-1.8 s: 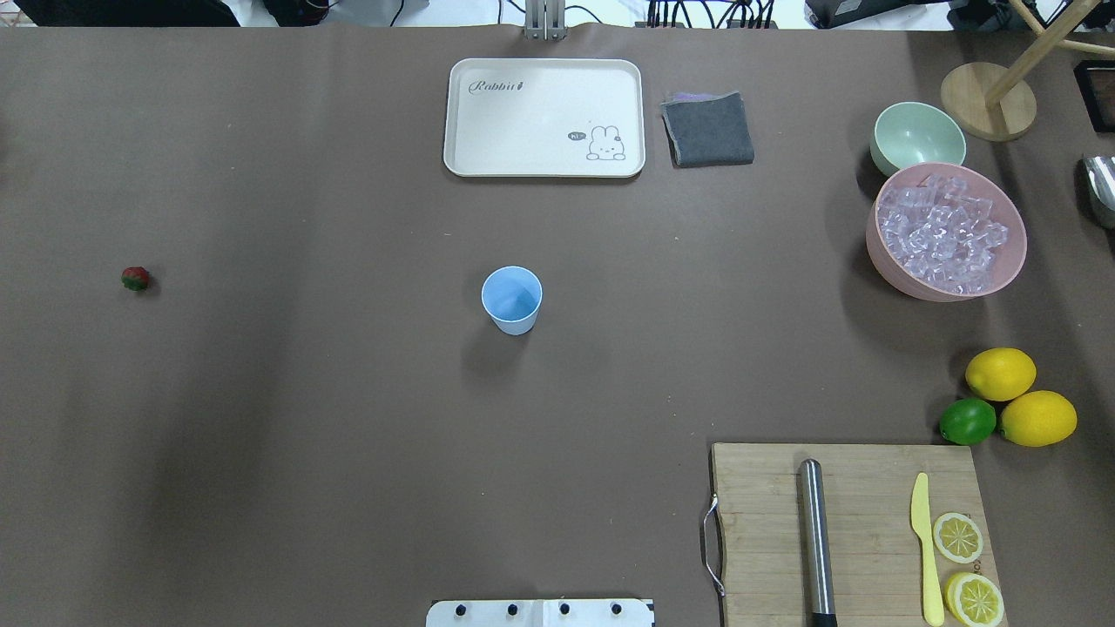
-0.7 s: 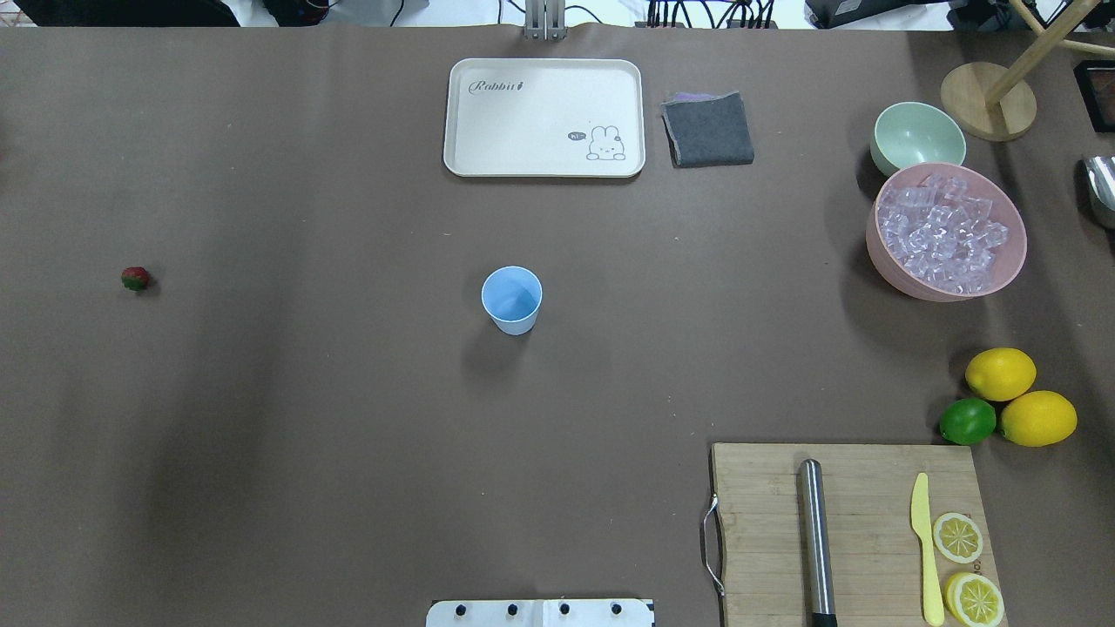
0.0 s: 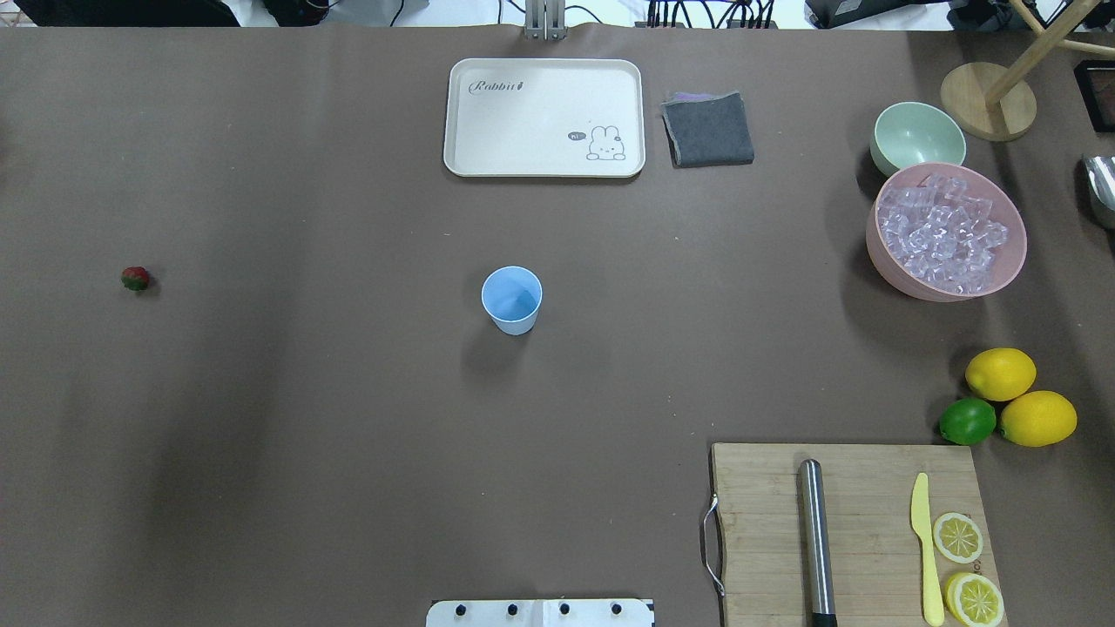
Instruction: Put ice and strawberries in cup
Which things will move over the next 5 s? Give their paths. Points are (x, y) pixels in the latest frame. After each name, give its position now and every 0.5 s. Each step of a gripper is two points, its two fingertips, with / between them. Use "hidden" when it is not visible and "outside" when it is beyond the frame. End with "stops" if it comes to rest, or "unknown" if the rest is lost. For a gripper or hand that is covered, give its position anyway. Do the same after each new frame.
black robot gripper: outside outside outside (1028, 186)/(1098, 181) (1002, 199)/(1070, 193) (965, 217)/(1030, 211) (928, 235)/(991, 228) (913, 238)/(974, 232) (909, 238)/(967, 233) stops

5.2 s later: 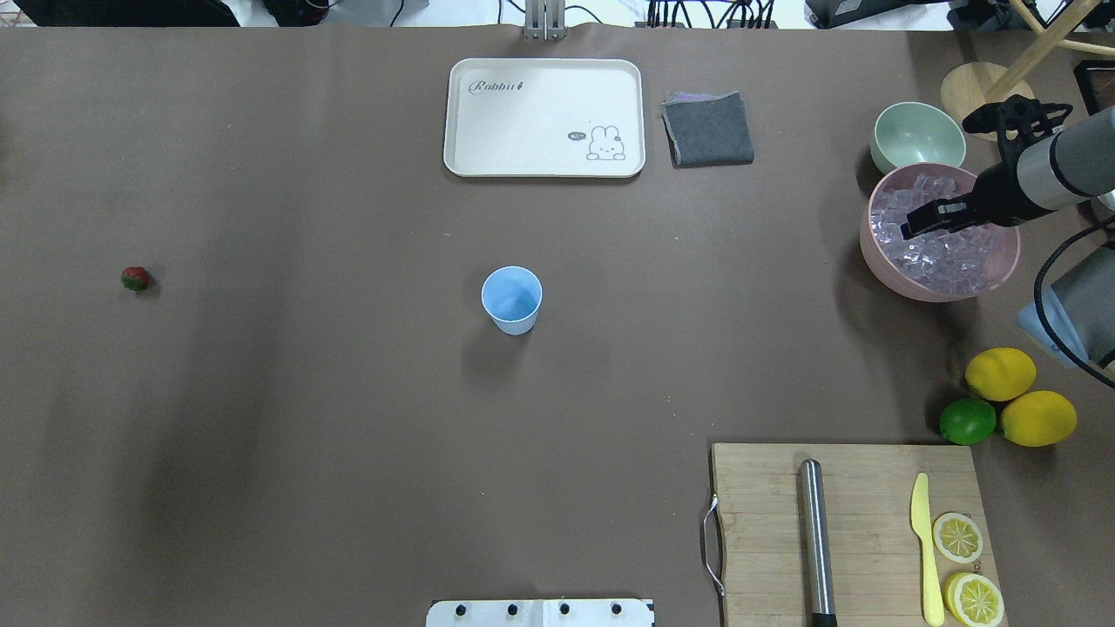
black robot gripper: (904, 237)/(958, 230) (905, 239)/(961, 232) (902, 240)/(956, 233) (902, 239)/(951, 232) (903, 238)/(947, 231) (908, 234)/(950, 227) (908, 234)/(950, 227) (906, 235)/(949, 228) (907, 237)/(946, 230) (908, 239)/(943, 232) (910, 239)/(935, 234)

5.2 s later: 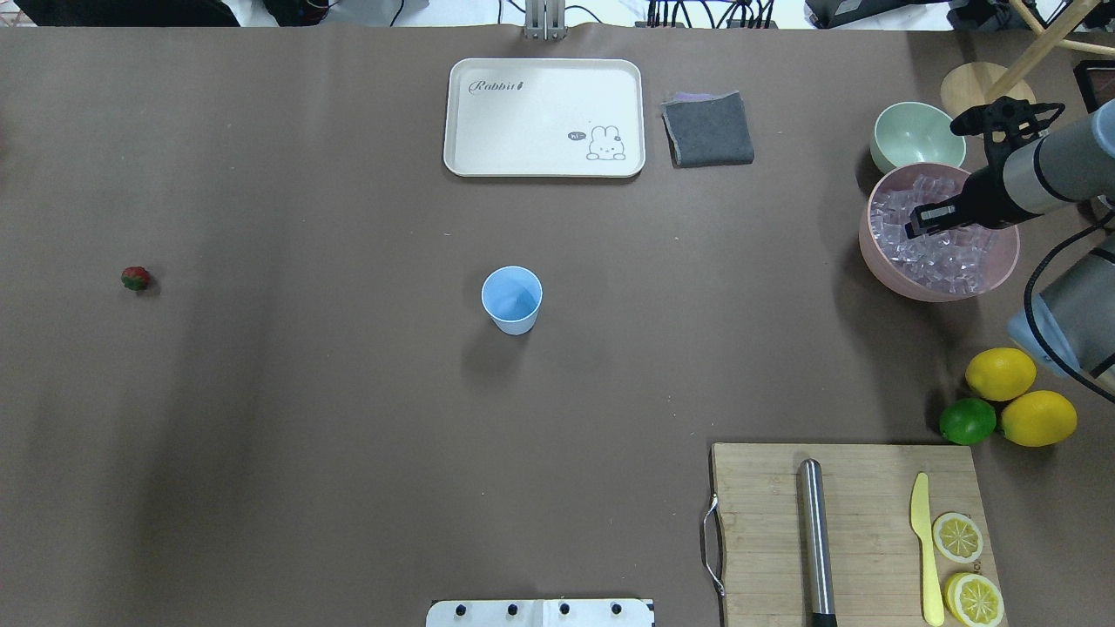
clear ice cube: (922, 239) (926, 232) (866, 216) (798, 199) (708, 211) (589, 260) (549, 280) (529, 293) (510, 305) (510, 315) (510, 315)
black robot gripper: (911, 239)/(932, 235) (917, 232)/(937, 229) (857, 216)/(876, 213) (789, 199)/(808, 196) (699, 212)/(719, 208) (579, 261)/(601, 256) (536, 280)/(563, 275) (514, 291)/(545, 286) (493, 300)/(528, 294) (488, 268)/(525, 261) (623, 200)/(654, 184)

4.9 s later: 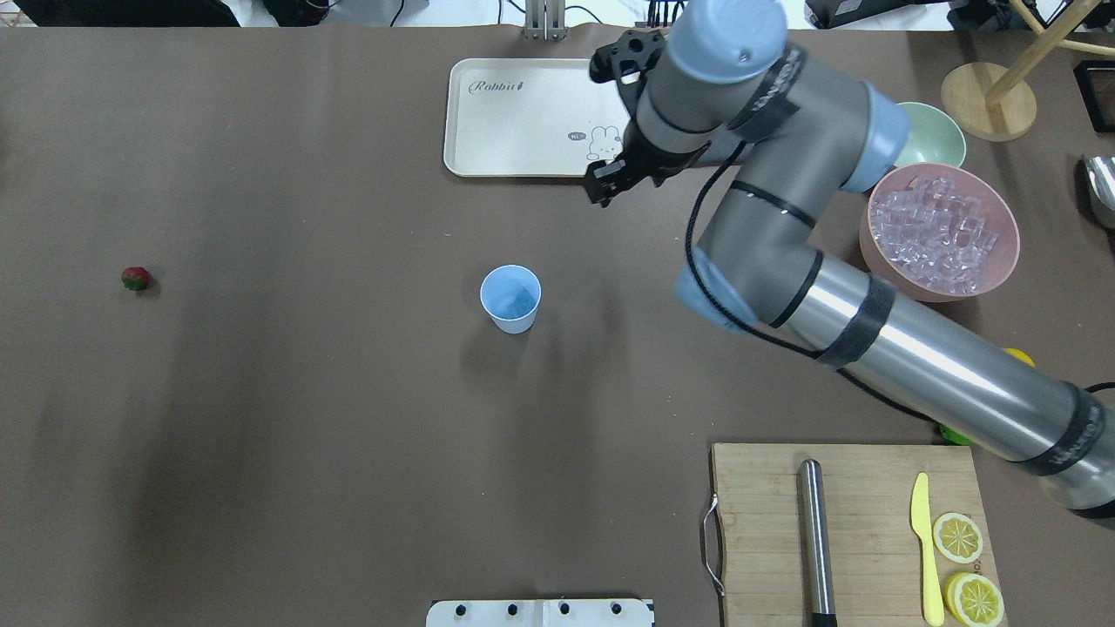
clear ice cube: (902, 247) hidden (902, 247) (902, 247) (902, 247) hidden hidden (899, 247) (900, 246) (881, 239) (788, 219)
black robot gripper: (603, 204)/(634, 188) (759, 177)/(787, 158) (877, 200)/(903, 184) (914, 226)/(946, 216) (904, 242)/(940, 238) (890, 250)/(926, 249) (883, 248)/(917, 250) (880, 246)/(911, 249) (883, 244)/(913, 248) (871, 236)/(892, 240) (778, 219)/(798, 216)

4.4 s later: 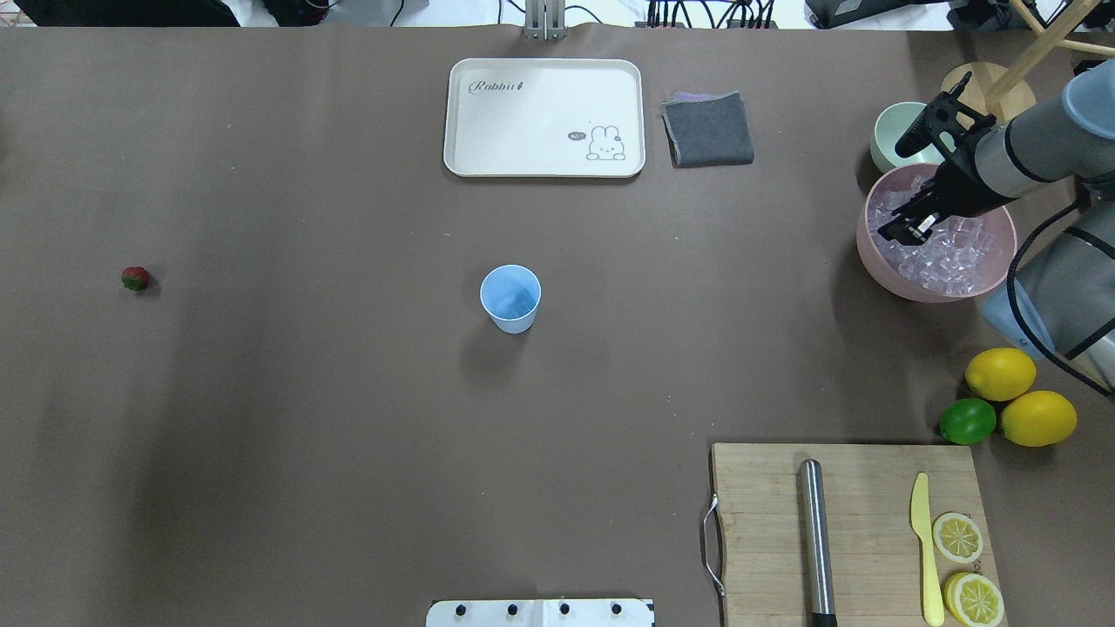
clear ice cube: (902, 244) (809, 223) (716, 203) (623, 201) (550, 242) hidden hidden hidden hidden (507, 307) (507, 307)
black robot gripper: (892, 240)/(913, 246) (799, 223)/(819, 222) (706, 205)/(725, 198) (611, 206)/(632, 194) (537, 246)/(559, 237) (503, 292)/(526, 285) (500, 306)/(523, 299) (500, 305)/(523, 298) (496, 305)/(525, 297) (491, 305)/(528, 296) (560, 238)/(598, 228)

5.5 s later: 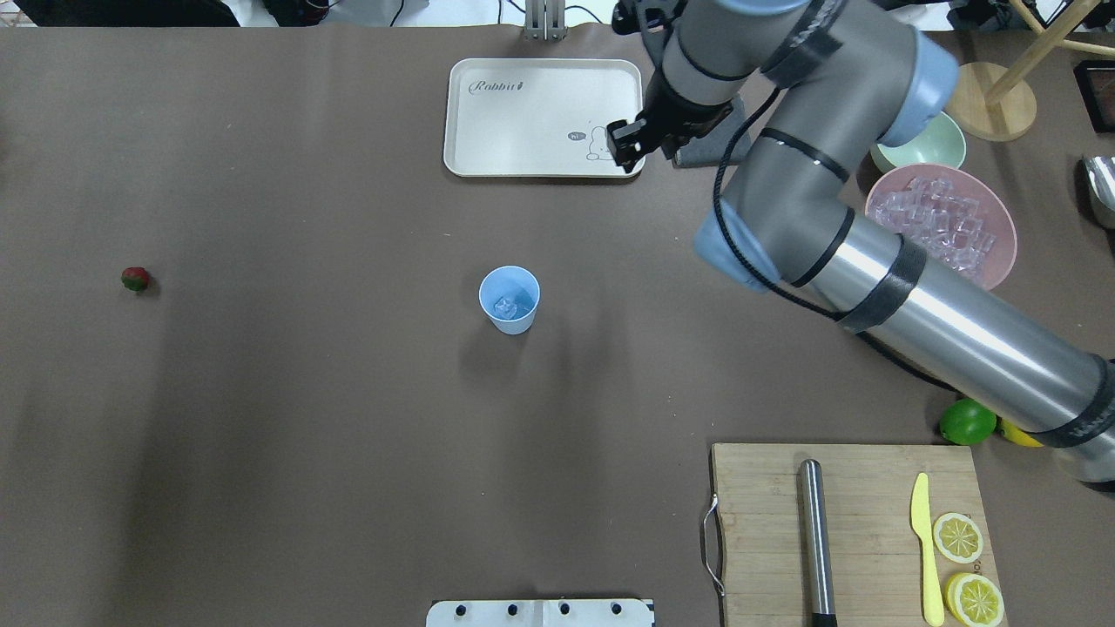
black robot gripper: (629, 171)/(669, 159) (774, 180)/(816, 166) (909, 189)/(953, 174) (931, 205)/(974, 190) (930, 214)/(973, 199) (911, 216)/(955, 203) (907, 221)/(950, 208) (907, 227)/(951, 213) (906, 231)/(950, 217) stops

